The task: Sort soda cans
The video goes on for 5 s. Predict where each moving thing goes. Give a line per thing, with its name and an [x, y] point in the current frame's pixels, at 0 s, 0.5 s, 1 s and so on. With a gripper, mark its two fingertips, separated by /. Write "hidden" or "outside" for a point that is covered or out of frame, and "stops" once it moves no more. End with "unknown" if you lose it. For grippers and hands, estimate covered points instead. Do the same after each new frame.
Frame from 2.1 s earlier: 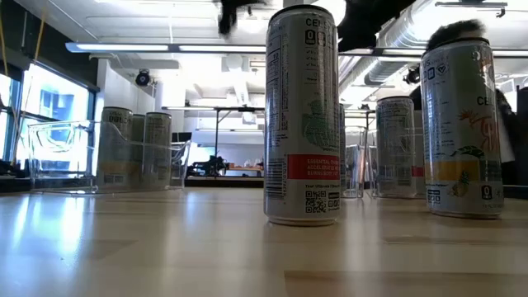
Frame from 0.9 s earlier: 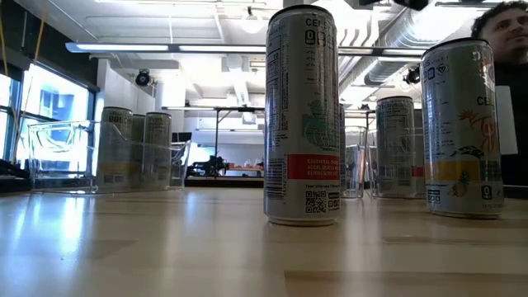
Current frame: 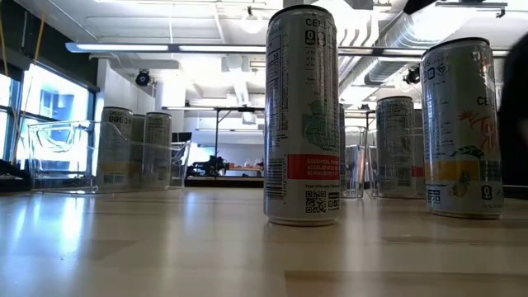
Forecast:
white can with red band: [302, 116] [302, 116] [302, 116] [302, 116] [302, 116] [302, 116] [302, 116] [302, 116] [303, 117] [304, 77] [317, 10]
robot's left gripper: outside [294, 24]/outside [297, 26]/outside [300, 35]/outside [307, 38]/outside [314, 21]/outside [305, 25]/outside [305, 48]/[313, 5] [310, 78]/[321, 38] [304, 58]/[311, 30] outside
robot's right gripper: outside/[406, 21] [420, 2]/[410, 26] [412, 6]/[406, 28] [404, 10]/[400, 29] [404, 10]/[400, 29] [404, 11]/[400, 29] [404, 11]/[400, 29] [401, 12]/[398, 29] [400, 11]/[398, 29] outside outside

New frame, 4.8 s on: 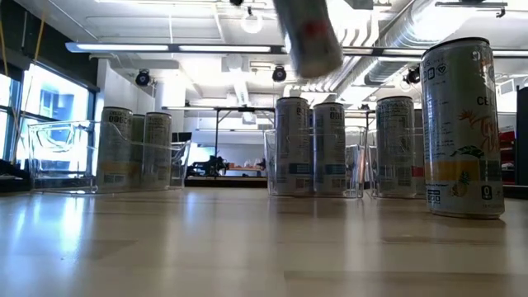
white can with red band: [304, 12] [336, 7] [369, 1] [342, 3] [299, 6] [273, 8] stops
robot's right gripper: outside outside outside outside outside outside [512, 134]/[512, 134] [448, 126]/[448, 126] [435, 147]/[435, 147] [427, 146]/[427, 146] [424, 142]/[424, 142]

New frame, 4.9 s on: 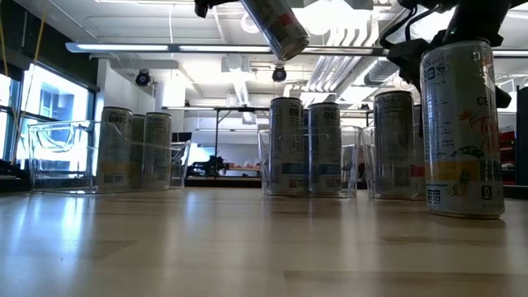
white can with red band: [269, 12] [276, 6] [283, 0] [289, 0] [306, 0] [318, 14] [315, 41] [323, 56] [330, 56] [335, 58] [333, 81]
white can with red band: [394, 144] [390, 141] [386, 137] [386, 136] [391, 136] [394, 136] [394, 136] [395, 136] [399, 136] stops
clear plastic bin: [424, 162] [425, 160] [427, 158] [427, 157] [427, 156] [427, 156] [427, 156] [428, 156] [429, 156] [429, 156] [415, 156]
robot's left gripper: outside outside outside outside outside outside [298, 10]/outside [309, 36]/[321, 11] [313, 34]/[326, 8] [315, 33]/[329, 8] [323, 54]/[338, 30]
robot's right gripper: [424, 143]/[424, 143] [417, 138]/[417, 138] [400, 141]/[400, 141] [395, 128]/[395, 128] [408, 82]/[408, 82] [414, 53]/[414, 53] [379, 44]/[379, 44] [365, 52]/[365, 52] [368, 40]/[368, 40] stops

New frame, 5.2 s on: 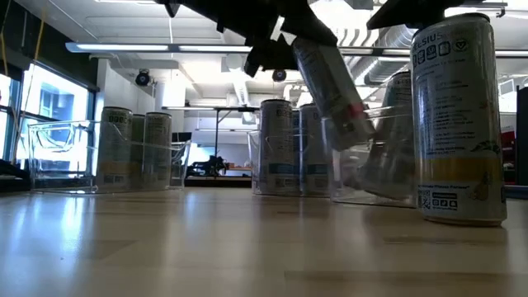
white can with red band: [332, 91] [326, 101] [320, 108] [315, 119] [314, 130] [313, 142] [320, 137] [327, 133] [331, 133] [325, 142] [322, 99]
white can with red band: [399, 139] [401, 156] [389, 165] [376, 176] [372, 177] [367, 177] [371, 177] [375, 177] stops
white can with red band: hidden [418, 145] [414, 145] [408, 145] [405, 145] [402, 144] [405, 145] [408, 145] stops
clear plastic bin: [408, 156] [397, 155] [389, 155] [380, 155] [377, 155] [374, 155] [377, 155] [380, 156] stops
clear plastic bin: [299, 163] [293, 163] [289, 163] [283, 163] [279, 163] stops
white can with blue band: [276, 147] [270, 148] [264, 148] [258, 149] [254, 149] stops
white can with blue band: [315, 149] [310, 149] [306, 150] [299, 150] [295, 150] stops
robot's left gripper: [317, 64]/[333, 43] [313, 71]/[329, 52] [308, 82]/[324, 65] [305, 87]/[320, 72] [300, 117]/[315, 107] [308, 117]/[324, 107] [313, 113]/[329, 102] [315, 110]/[334, 97] [323, 94]/[340, 81] [324, 104]/[343, 90] [330, 60]/[344, 46]
robot's right gripper: [366, 36]/[366, 36] [366, 36]/[366, 36] [401, 31]/[401, 31] [458, 59]/[458, 59] [444, 70]/[444, 70] [403, 73]/[403, 73] [379, 57]/[379, 57] [376, 54]/[376, 54] [373, 49]/[373, 49] [370, 45]/[370, 45] [362, 30]/[362, 30]

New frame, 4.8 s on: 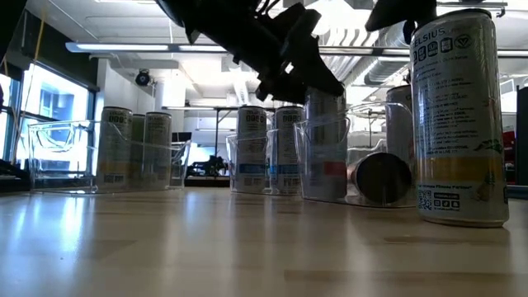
white can with red band: [325, 142] [317, 35] [279, 70] [242, 105] [205, 140] [205, 140] [205, 140] [204, 140] [201, 140] [198, 140] [196, 140]
white can with red band: [379, 177] [380, 177] [380, 177] [380, 177] [380, 177] [380, 177] [380, 177] [381, 177] [389, 177] [396, 177] [395, 177]
white can with red band: [410, 145] [412, 145] [412, 145] [412, 145] [412, 145] [412, 145] [412, 145] [413, 145] [419, 145] [425, 145] [426, 145]
clear plastic bin: [382, 156] [383, 156] [383, 156] [383, 156] [383, 156] [383, 156] [383, 156] [384, 156] [391, 156] [398, 156] [398, 156]
robot's left gripper: [325, 98]/[340, 87] [311, 4]/outside [224, 63]/[230, 50] [216, 95]/[223, 84] [213, 103]/[229, 83] [233, 55]/[245, 29] [291, 71]/[301, 59] [296, 111]/[296, 111] [293, 138]/[293, 138] [312, 119]/[312, 119] [323, 107]/[323, 107]
robot's right gripper: [367, 41]/[367, 41] [360, 15]/[360, 15] outside outside outside outside outside outside outside [372, 35]/[372, 35] [384, 91]/[384, 91]

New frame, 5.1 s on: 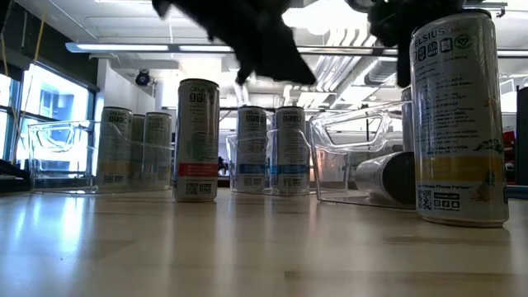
white can with red band: [393, 177] [395, 177] [395, 177] [395, 177] [395, 177] [396, 177] [395, 167] [388, 117] [346, 52] [312, 8] [299, 0]
robot's left gripper: [316, 85]/[316, 85] [275, 33]/[275, 33] [258, 36]/[258, 36] [256, 40]/[256, 40] [256, 40]/[256, 40] [256, 40]/[256, 40] [259, 33]/[259, 33] [253, 12]/[253, 12] outside outside outside
robot's right gripper: [400, 97]/[400, 97] [370, 100]/[370, 100] [372, 120]/[387, 121] [365, 141]/[415, 135] [368, 166]/[419, 162] [378, 194]/[431, 190] [389, 192]/[423, 190] [384, 126]/[415, 123] [360, 42]/[388, 47] [285, 0]/[305, 16] outside

